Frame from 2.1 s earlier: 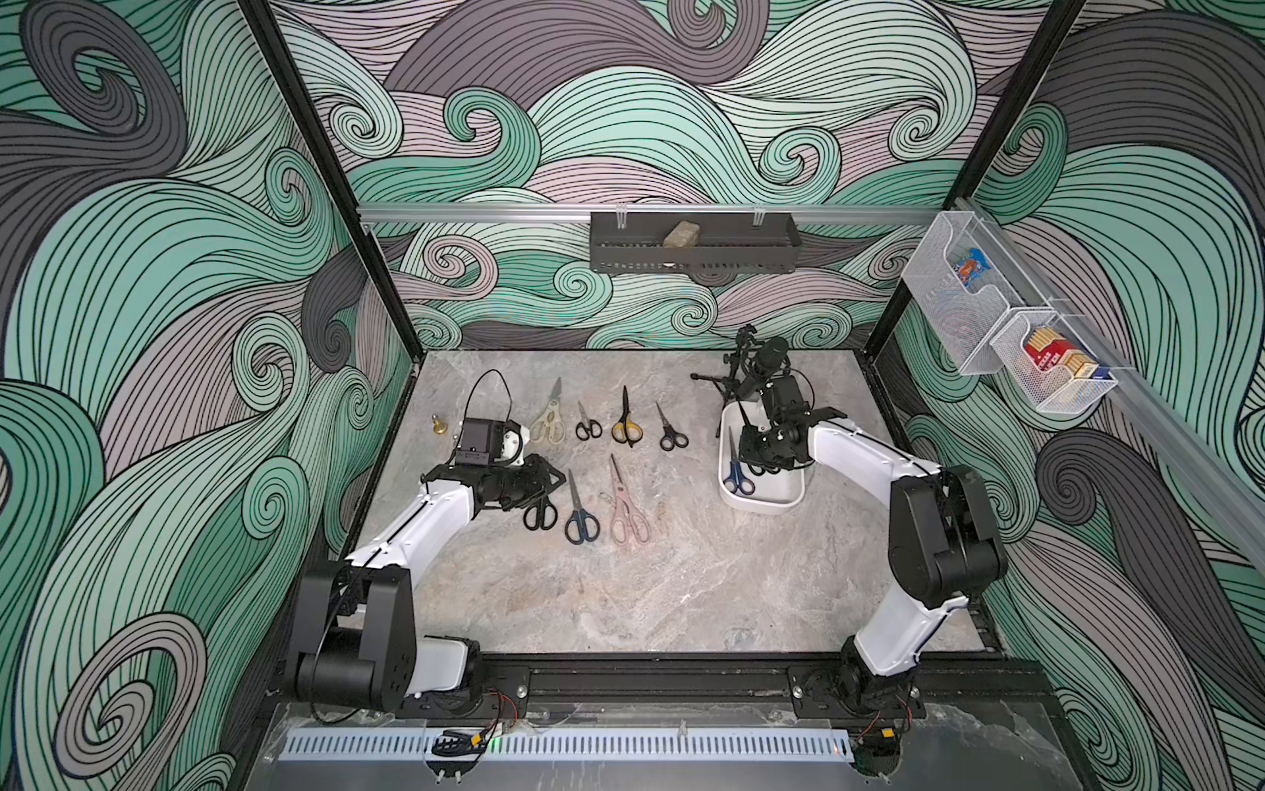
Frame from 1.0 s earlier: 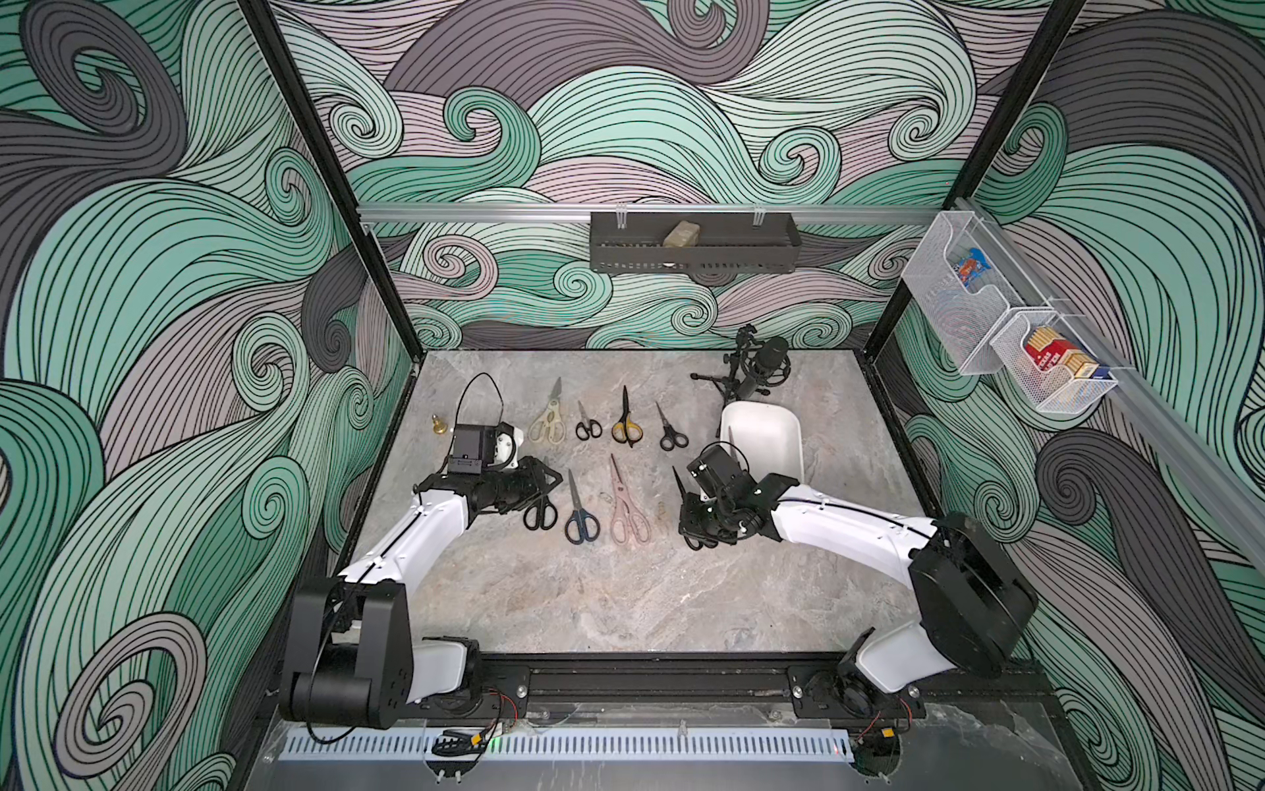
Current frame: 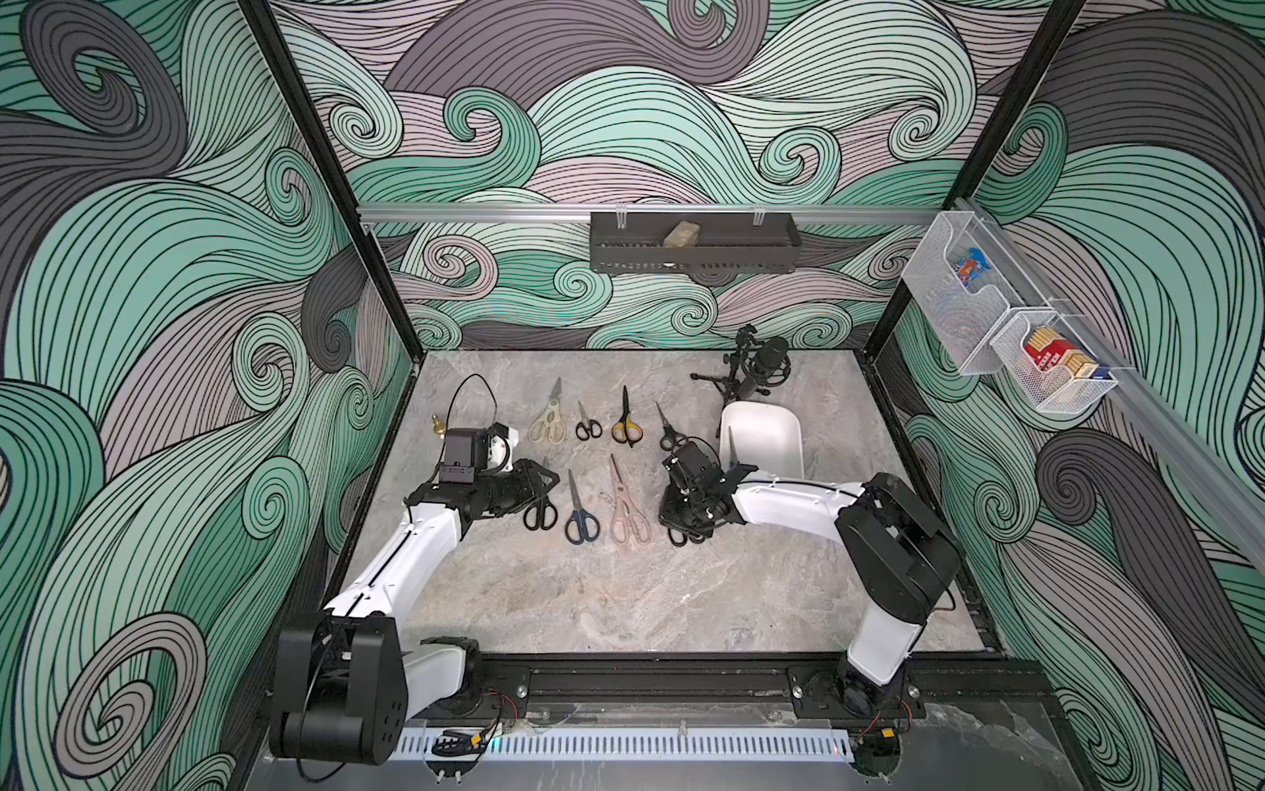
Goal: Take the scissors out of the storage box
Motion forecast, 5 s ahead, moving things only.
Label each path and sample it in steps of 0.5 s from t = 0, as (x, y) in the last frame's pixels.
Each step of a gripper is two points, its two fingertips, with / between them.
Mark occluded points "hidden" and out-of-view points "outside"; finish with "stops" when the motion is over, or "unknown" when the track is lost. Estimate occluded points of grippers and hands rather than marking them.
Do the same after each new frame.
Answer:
blue-handled scissors: (737, 469) hidden (737, 469) (737, 469) (740, 466) (748, 459) (751, 472) (750, 496) (749, 506) (745, 508) (730, 511)
white storage box: (761, 457) (761, 457) (761, 457) (761, 457) (763, 455) (767, 452) (769, 464) (769, 486) (773, 496) (769, 502) (758, 500)
left gripper: (555, 484)/(559, 475) (555, 484)/(561, 475) (577, 484)/(583, 475) (583, 480)/(589, 468) (587, 477)/(593, 465) (587, 477)/(593, 465) (626, 481)/(632, 469) (690, 489)/(696, 476) (731, 498)/(737, 486) (729, 507)/(739, 498) (717, 516)/(729, 510)
right gripper: (668, 528)/(668, 514) (678, 488)/(680, 469) (755, 469)/(759, 453) (746, 479)/(749, 463) (746, 482)/(748, 466) (758, 477)/(759, 461) (762, 493)/(764, 477) (761, 524)/(765, 506) (771, 500)/(775, 484) (771, 509)/(776, 493) (766, 520)/(772, 504)

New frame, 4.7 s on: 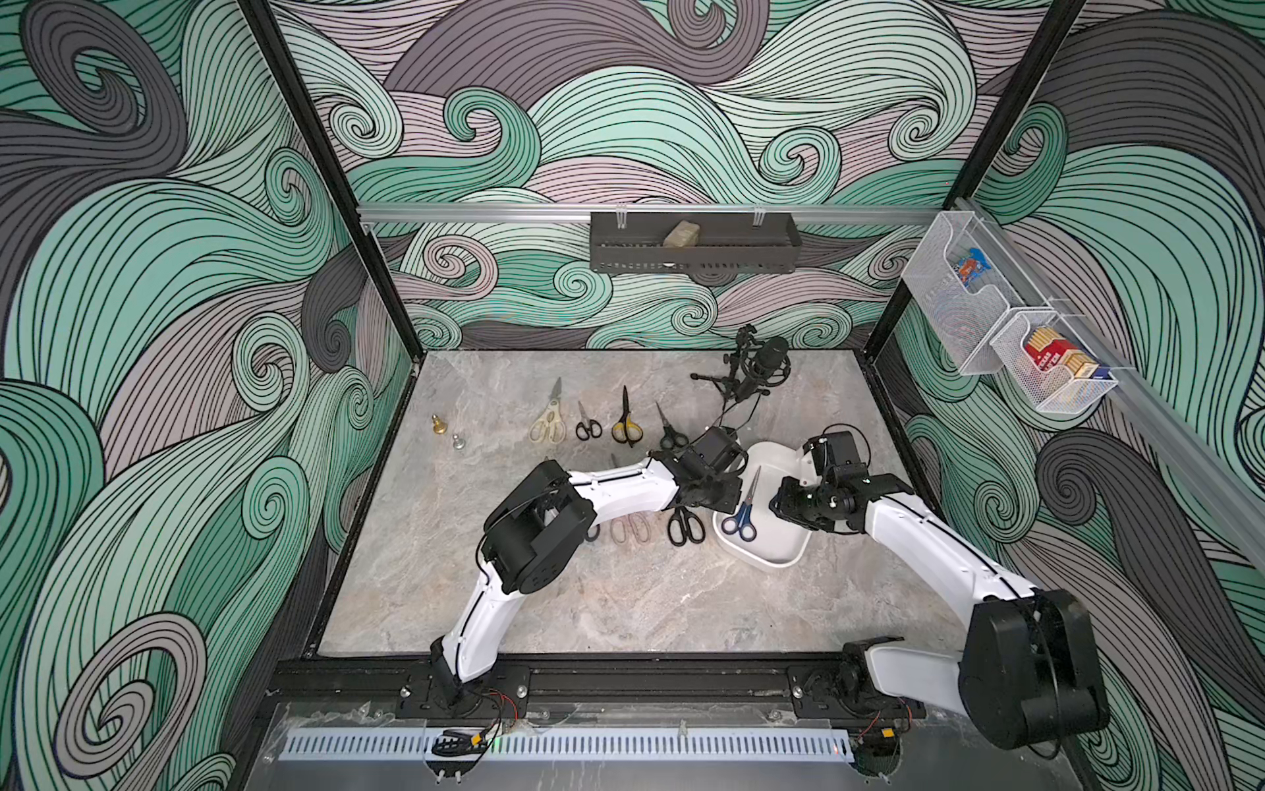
blue-handled scissors: (743, 508) (725, 512) (723, 512) (724, 512) (725, 511) (725, 509) (728, 501) (744, 489) (766, 455) (783, 430) (771, 438)
white storage box: (767, 504) (754, 497) (749, 492) (749, 492) (749, 490) (749, 488) (754, 486) (775, 476) stops
left gripper: (727, 510)/(739, 502) (712, 518)/(724, 513) (706, 518)/(718, 514) (706, 518)/(718, 514) (706, 517)/(718, 513) (705, 516)/(717, 512) (708, 511)/(721, 507) (728, 497)/(742, 492) (730, 498)/(744, 492) (734, 495)/(747, 488) (712, 481)/(719, 467)
right gripper: (771, 512)/(777, 496) (761, 524)/(767, 508) (742, 532)/(748, 515) (738, 537)/(742, 520) (734, 535)/(737, 519) (731, 531)/(733, 516) (731, 526)/(733, 514) (747, 518)/(750, 506) (768, 485)/(772, 474) (784, 466)/(787, 454) (776, 475)/(779, 463)

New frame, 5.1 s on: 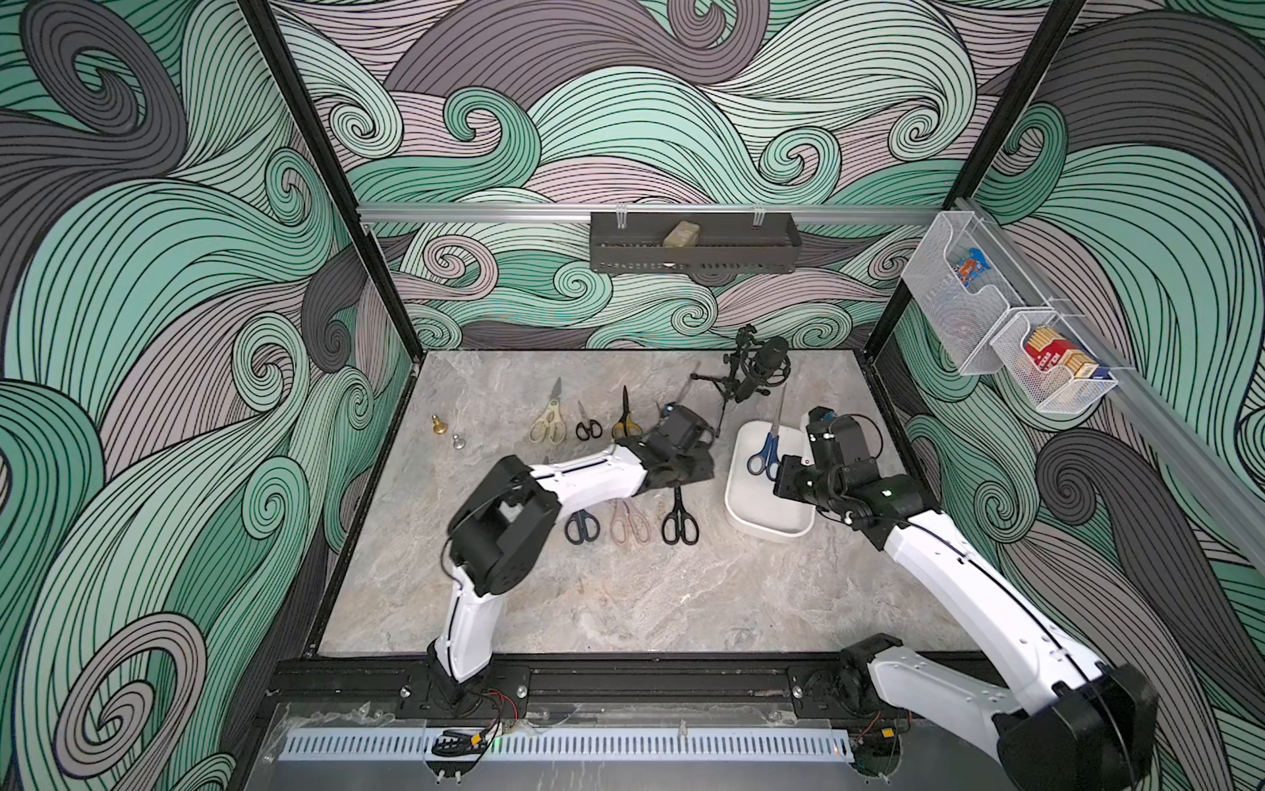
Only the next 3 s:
blue-handled scissors: (769, 439) (704, 471) (715, 479) (725, 496) (721, 506) stops
white storage box: (771, 481) (773, 481) (785, 475) (794, 473) stops
left gripper: (708, 479)/(714, 463) (591, 457)/(597, 433) (536, 483)/(534, 457) (530, 481)/(527, 456) (516, 475)/(512, 450) stops
right gripper: (775, 477)/(777, 465) (714, 500)/(715, 488) (723, 508)/(725, 496) (730, 522)/(731, 510) (725, 521)/(725, 505) (750, 498)/(752, 475) (795, 487)/(803, 455)

